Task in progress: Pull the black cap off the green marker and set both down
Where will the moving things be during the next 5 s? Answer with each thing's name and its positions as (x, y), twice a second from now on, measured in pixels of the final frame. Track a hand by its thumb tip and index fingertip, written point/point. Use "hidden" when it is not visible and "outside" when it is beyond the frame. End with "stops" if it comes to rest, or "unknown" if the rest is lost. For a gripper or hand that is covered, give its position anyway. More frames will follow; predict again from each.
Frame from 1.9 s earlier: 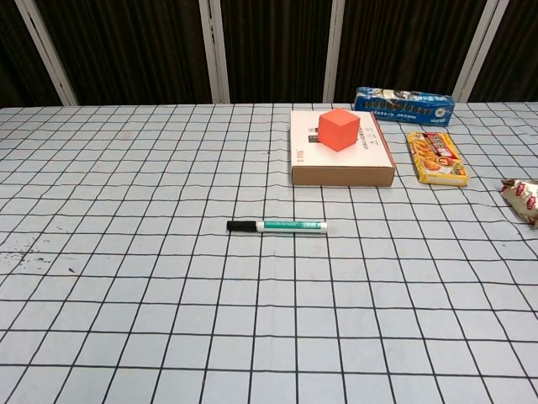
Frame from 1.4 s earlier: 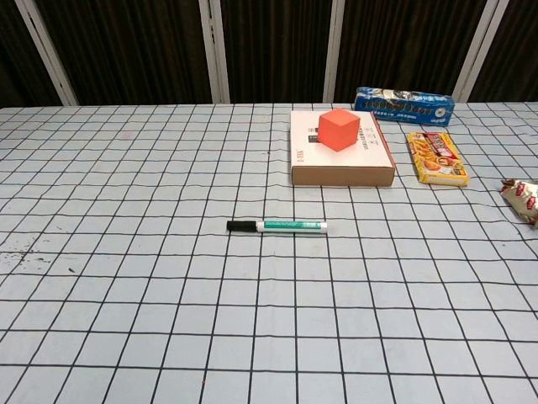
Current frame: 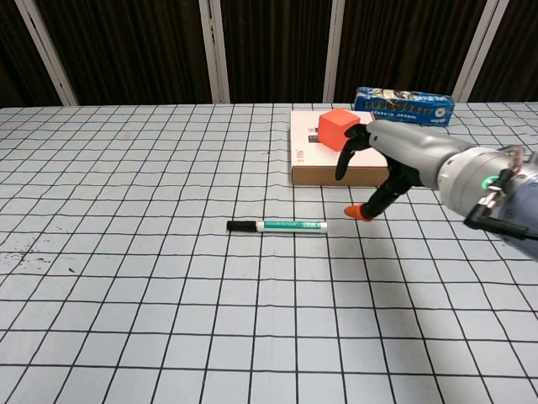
green marker: (285, 226) (285, 226) (285, 226) (285, 226) (285, 227) (285, 228) (285, 219) (298, 168) (294, 122) (263, 102) (250, 100)
black marker cap: (241, 226) (241, 226) (241, 226) (241, 226) (241, 226) (241, 226) (239, 216) (238, 164) (216, 116) (172, 93) (157, 90)
left robot hand: outside outside outside outside outside outside outside outside outside (61, 126)/(78, 20) (103, 136)/(116, 50)
right robot hand: (346, 211)/(339, 178) (305, 221)/(299, 190) (290, 231)/(285, 203) (292, 237)/(289, 212) (296, 239)/(295, 219) (296, 237)/(299, 223) (298, 228)/(302, 213) (315, 181)/(320, 161) (316, 139)/(321, 113) (289, 121)/(294, 93) (275, 120)/(282, 91)

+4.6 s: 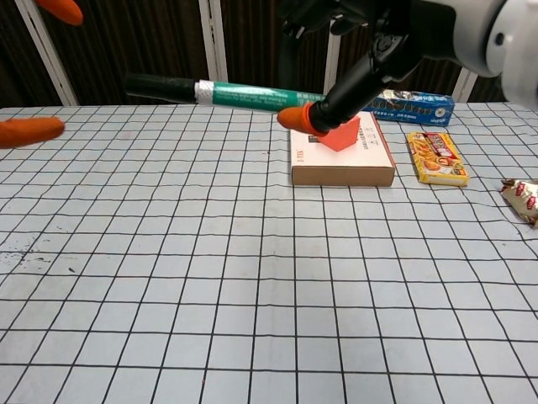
green marker: (254, 97) (248, 101) (240, 100) (235, 99) (243, 101) (247, 102) (252, 105) (284, 146) (304, 202) (307, 228) (316, 234)
black marker cap: (161, 88) (156, 91) (148, 90) (143, 91) (153, 95) (157, 96) (144, 98) (62, 110) (43, 175) (115, 223) (140, 230)
left robot hand: (61, 126)/(78, 20) (118, 140)/(129, 61) (131, 123)/(136, 62) (144, 110)/(143, 67) (157, 110)/(151, 79) (155, 110)/(149, 80) (138, 111)/(133, 83) (56, 123)/(51, 96) (37, 183)/(36, 163) (110, 215)/(114, 197) outside
right robot hand: (281, 118)/(287, 88) (272, 121)/(280, 93) (266, 120)/(273, 92) (262, 119)/(269, 91) (269, 120)/(277, 92) (273, 120)/(280, 93) (279, 124)/(286, 96) (309, 162)/(314, 137) (323, 214)/(327, 194) (324, 239)/(328, 220) (332, 244)/(335, 226)

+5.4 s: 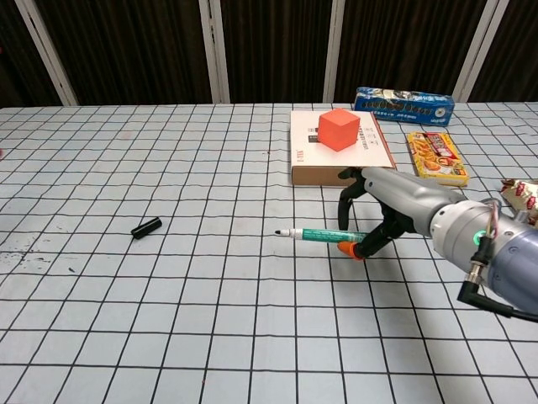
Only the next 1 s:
right robot hand: (340, 246)/(343, 229) (358, 242)/(350, 200) (378, 225)/(369, 153)

